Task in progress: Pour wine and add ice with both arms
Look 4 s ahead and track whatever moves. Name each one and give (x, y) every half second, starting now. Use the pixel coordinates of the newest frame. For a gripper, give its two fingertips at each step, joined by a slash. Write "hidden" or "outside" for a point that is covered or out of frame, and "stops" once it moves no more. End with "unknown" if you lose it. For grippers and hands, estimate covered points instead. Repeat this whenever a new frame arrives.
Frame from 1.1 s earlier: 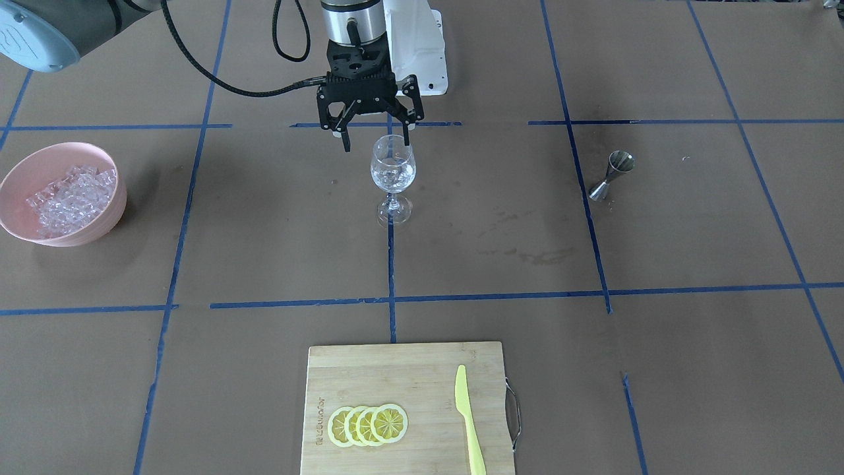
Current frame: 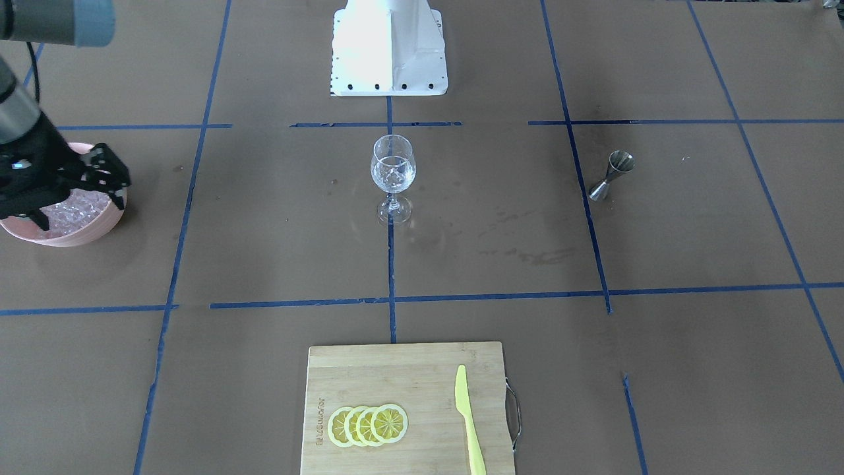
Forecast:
robot's right gripper: (128, 207)/(61, 226) outside outside outside outside outside stops

